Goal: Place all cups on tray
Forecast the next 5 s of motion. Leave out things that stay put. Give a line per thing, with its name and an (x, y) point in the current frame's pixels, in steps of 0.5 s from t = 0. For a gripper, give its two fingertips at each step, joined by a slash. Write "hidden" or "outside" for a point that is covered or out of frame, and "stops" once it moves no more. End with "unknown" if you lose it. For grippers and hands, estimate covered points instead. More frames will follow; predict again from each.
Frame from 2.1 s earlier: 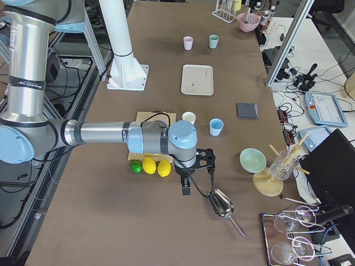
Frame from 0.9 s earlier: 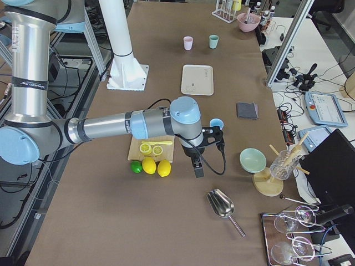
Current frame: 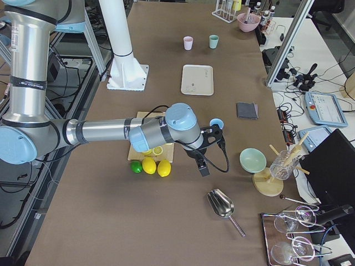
pink cup: (188, 43) (188, 43) (188, 43) (188, 43) (189, 44) (192, 50) (194, 55) (191, 60) (189, 65) stops
robot's left gripper: outside (207, 3)/(204, 6) (198, 19)/(197, 22) (192, 33)/(190, 36) (190, 39)/(189, 41) (193, 43)/(193, 43) (193, 54)/(193, 54) (190, 60)/(190, 60) (192, 56)/(192, 59) (199, 46)/(199, 51) (202, 43)/(201, 48)
robot's right gripper: (201, 153)/(206, 172) (205, 133)/(206, 150) (203, 120)/(202, 136) (204, 117)/(203, 132) (204, 117)/(203, 132) (204, 118)/(204, 133) (209, 121)/(208, 135) (214, 122)/(214, 136) (219, 123)/(218, 137) (226, 123)/(226, 137) (217, 126)/(217, 138)

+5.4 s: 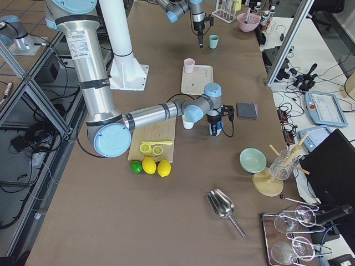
green cup: (214, 42) (214, 42) (214, 42) (214, 42) (214, 42) (214, 42) (214, 42) (214, 41) (214, 41) (212, 48) (208, 57)
blue cup: (216, 127) (217, 122) (213, 110) (209, 98) (204, 85) (204, 85) (204, 85) (204, 85) hidden hidden hidden
robot's left gripper: (202, 43)/(202, 48) (204, 41)/(203, 46) (211, 30)/(209, 35) (216, 27)/(214, 33) (216, 27)/(214, 33) (218, 25)/(216, 31) (219, 28)/(216, 34) (216, 35)/(214, 40) (215, 39)/(214, 39) (214, 42)/(214, 42) (206, 56)/(206, 56)
robot's right gripper: (214, 130)/(214, 136) (218, 116)/(218, 116) (212, 92)/(211, 92) (203, 83)/(203, 83) (205, 82)/(204, 86) (212, 74)/(209, 84) (212, 76)/(209, 87) (209, 85)/(207, 97) (204, 98)/(203, 111) (197, 114)/(197, 127) (196, 119)/(196, 132)

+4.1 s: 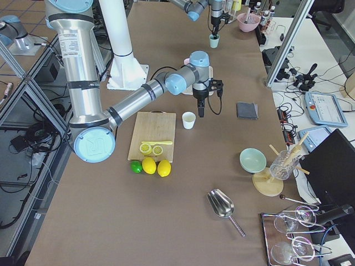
green cup: (214, 41) (210, 50) (207, 60) (206, 63) (206, 64) (207, 64) (207, 64) (207, 64) (207, 64) (207, 64) hidden
cream cup: (189, 120) (189, 120) (189, 120) (189, 120) (189, 120) (189, 120) (190, 112) (192, 102) (192, 93) (189, 84) (189, 84)
robot's left gripper: (215, 39)/(215, 39) (211, 46)/(211, 46) (206, 59)/(206, 59) (208, 60)/(207, 63) (214, 51)/(212, 57) (218, 41)/(216, 47) (218, 41)/(216, 46) stops
robot's right gripper: (202, 103)/(202, 116) (197, 117)/(197, 130) (196, 119)/(196, 132) (196, 118)/(197, 131) (196, 118)/(197, 131) (192, 117)/(192, 128) (188, 123)/(188, 128) (191, 114)/(191, 115) (191, 93)/(191, 93) (187, 85)/(187, 85) (195, 78)/(192, 85)

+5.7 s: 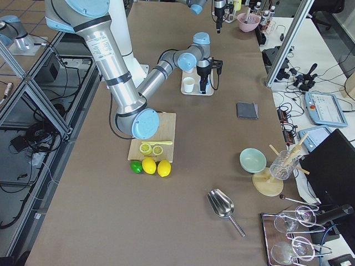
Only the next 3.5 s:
robot's left gripper: (222, 20)/(220, 26) outside outside outside stops
robot's right gripper: (211, 91)/(210, 101) (218, 123)/(223, 135) (205, 153)/(209, 171) (197, 166)/(199, 185) (197, 165)/(201, 184) (197, 165)/(201, 183) (193, 164)/(195, 183) (190, 165)/(192, 184)

